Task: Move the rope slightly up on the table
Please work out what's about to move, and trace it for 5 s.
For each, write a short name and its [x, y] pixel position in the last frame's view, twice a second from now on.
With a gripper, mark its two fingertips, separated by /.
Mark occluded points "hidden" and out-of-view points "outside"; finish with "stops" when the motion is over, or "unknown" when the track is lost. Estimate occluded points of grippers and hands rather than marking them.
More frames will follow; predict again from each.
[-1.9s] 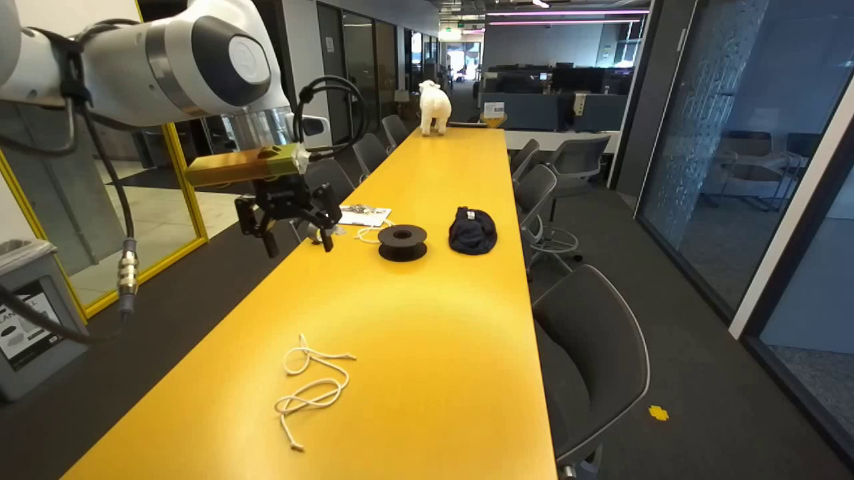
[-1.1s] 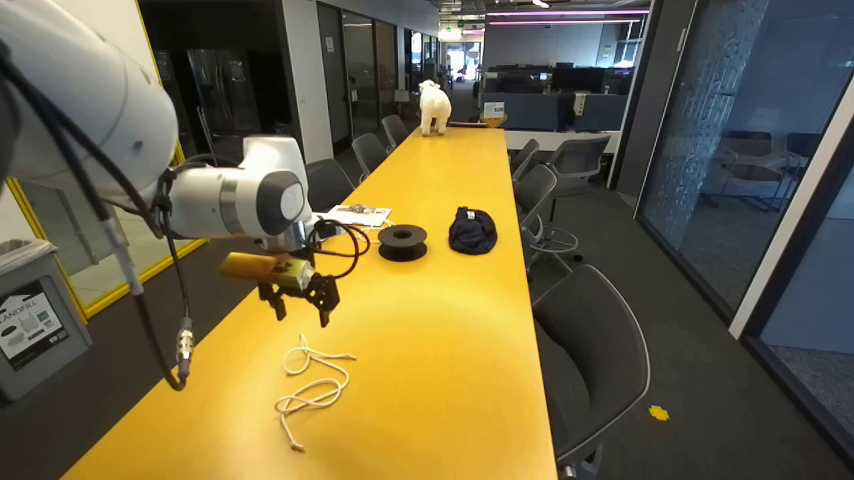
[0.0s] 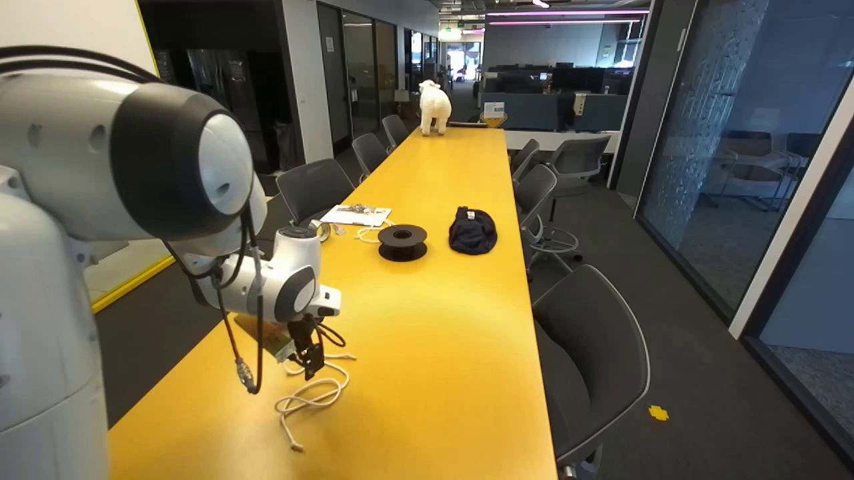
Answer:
white rope: [312, 387] [312, 387] [312, 387] [312, 387] [315, 384] [329, 370] [354, 346] [365, 340] [367, 344] [367, 354] [368, 367]
gripper: [309, 377]/[285, 357] [313, 389]/[290, 368] [313, 395]/[291, 375] [312, 393]/[300, 382] [310, 382]/[309, 382] [343, 345]/[343, 344] [371, 298]/[370, 298] [408, 282]/[407, 281] [412, 285]/[412, 284] [419, 310]/[418, 309] [424, 353]/[423, 351]

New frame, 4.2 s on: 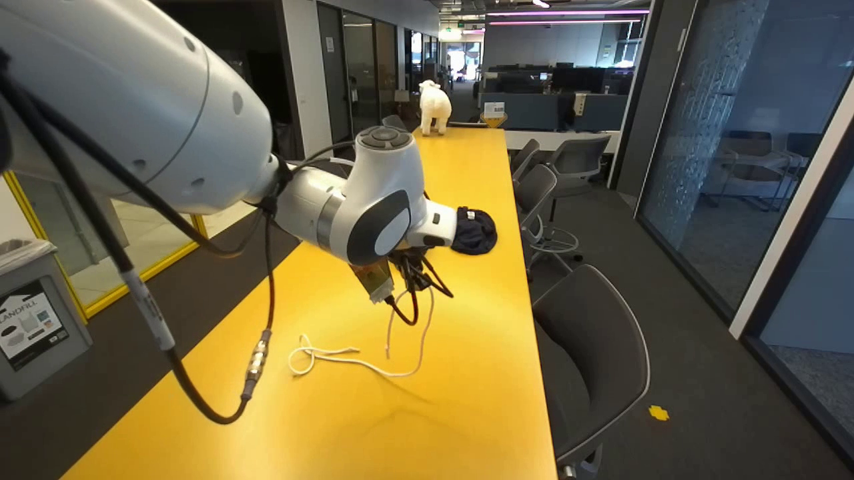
white rope: [367, 345] [367, 359] [368, 373] [368, 385] [369, 390] [370, 394] stops
gripper: [413, 289]/[412, 288] [422, 328]/[421, 326] [424, 367]/[423, 366] [416, 376]/[415, 375] [389, 334]/[388, 333] [405, 391]/[404, 389] [410, 431]/[409, 429] [411, 451]/[405, 436] [424, 449]/[406, 411] [422, 409]/[394, 380] [395, 352]/[363, 342]

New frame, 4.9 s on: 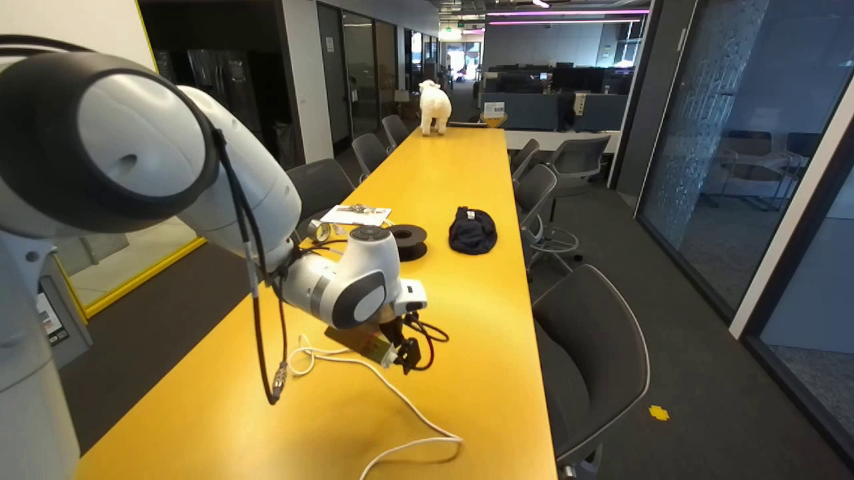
white rope: [374, 399] [374, 399] [374, 399] [374, 399] [374, 399] [374, 399] [374, 399] [378, 392] [382, 387] [388, 386] [394, 386]
gripper: [407, 370]/[375, 355] [350, 331]/[316, 326] [323, 352]/[287, 349] [322, 358]/[286, 358] [314, 356]/[279, 356] [312, 359]/[278, 360] [304, 362]/[290, 362] [309, 339]/[307, 339] [328, 288]/[327, 288] [350, 280]/[348, 280] [371, 289]/[370, 289]

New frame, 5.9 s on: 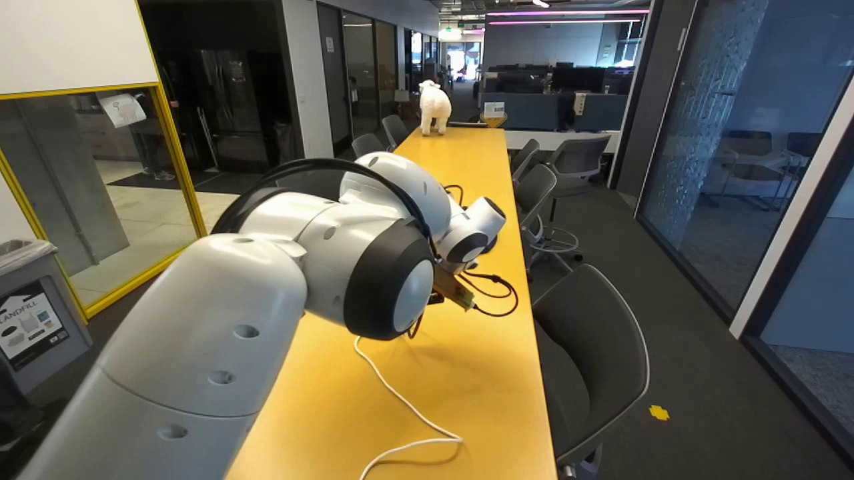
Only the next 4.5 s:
gripper: [406, 309]/[405, 309] [419, 313]/[419, 313] [442, 318]/[428, 310] [474, 323]/[443, 311] [467, 313]/[431, 307] [457, 315]/[415, 309] [423, 332]/[375, 325] [380, 319]/[330, 315] stops

